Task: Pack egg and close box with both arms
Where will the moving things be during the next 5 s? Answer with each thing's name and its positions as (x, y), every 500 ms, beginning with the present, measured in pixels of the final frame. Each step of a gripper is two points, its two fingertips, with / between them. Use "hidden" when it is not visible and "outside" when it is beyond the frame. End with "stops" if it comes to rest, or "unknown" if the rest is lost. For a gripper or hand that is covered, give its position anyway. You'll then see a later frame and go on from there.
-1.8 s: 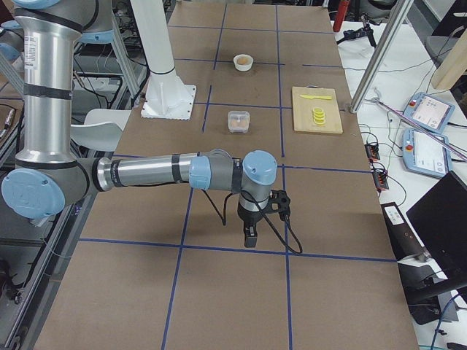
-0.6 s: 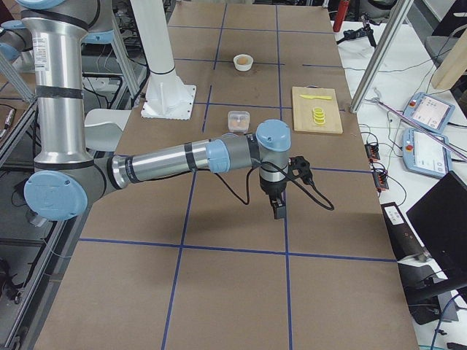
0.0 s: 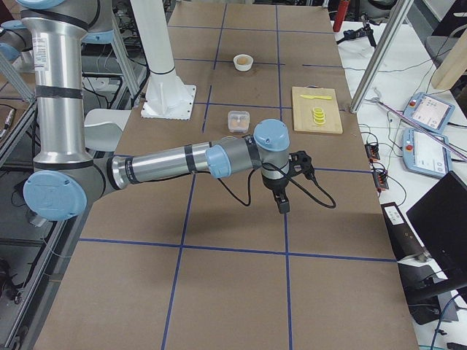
robot's left gripper: outside outside (265, 10)/(260, 15) (251, 36)/(248, 40) (250, 47)/(248, 52) (248, 53)/(247, 58) (245, 56)/(243, 61) (244, 55)/(242, 61) stops
robot's right gripper: (274, 188)/(282, 211) (273, 186)/(283, 208) (269, 189)/(278, 211) (265, 192)/(274, 215) (263, 194)/(272, 217) (262, 196)/(270, 219) stops

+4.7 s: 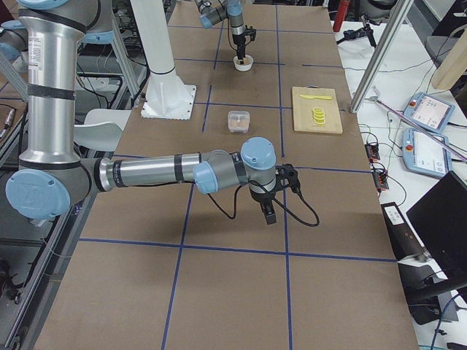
brown egg: (243, 61) (243, 61) (243, 61) (243, 61) (243, 61) (246, 59) (251, 57) (250, 64) (248, 74) (245, 84) (244, 92)
robot's left gripper: (242, 57)/(241, 63) (242, 58)/(240, 64) (242, 59)/(241, 64) (242, 59)/(241, 64) (242, 59)/(241, 63) (244, 56)/(243, 60) (249, 53)/(248, 57) (255, 59)/(255, 62) (249, 74)/(248, 76) (244, 85)/(243, 87) (247, 88)/(244, 91)

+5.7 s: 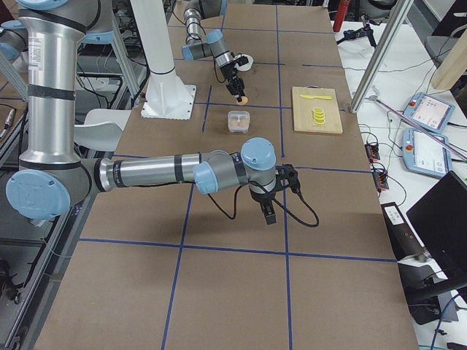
brown egg: (242, 101) (241, 105) (240, 109) (239, 111) (240, 114) (241, 116) (242, 118) (242, 118) (242, 118) (242, 118) hidden
robot's left gripper: (244, 99)/(241, 101) (244, 104)/(241, 107) (242, 107)/(239, 110) (241, 110)/(237, 113) (240, 112)/(236, 115) (239, 112)/(236, 115) (240, 108)/(233, 114) (241, 102)/(233, 108) (249, 82)/(242, 90) (271, 52)/(264, 61) (280, 19)/(273, 28)
robot's right gripper: (262, 197)/(269, 220) (262, 197)/(269, 220) (262, 198)/(269, 220) (262, 198)/(269, 221) (262, 198)/(269, 221) (262, 198)/(269, 221) (262, 198)/(269, 221) (262, 197)/(269, 220) (262, 196)/(270, 219) (265, 186)/(271, 209) (262, 153)/(264, 174)

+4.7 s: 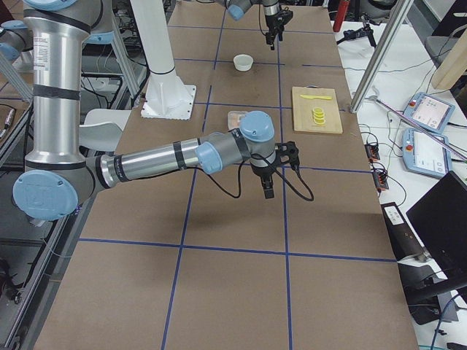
robot's left gripper: (277, 38)/(270, 47) (281, 6)/(275, 15) outside outside stops
robot's right gripper: (265, 173)/(270, 195) (259, 144)/(260, 164) (248, 127)/(247, 144) (241, 120)/(240, 135) (237, 127)/(237, 130) (234, 128)/(234, 128) (234, 126)/(234, 126) (238, 121)/(238, 121) (238, 119)/(238, 119) stops

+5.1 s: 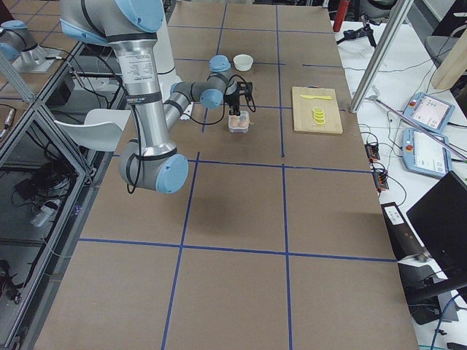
robot's right gripper: (238, 116)/(238, 116) (242, 117)/(242, 120) (253, 131)/(254, 140) (261, 158)/(268, 176) (259, 193)/(267, 214) (238, 221)/(242, 245) (235, 225)/(239, 249) stops

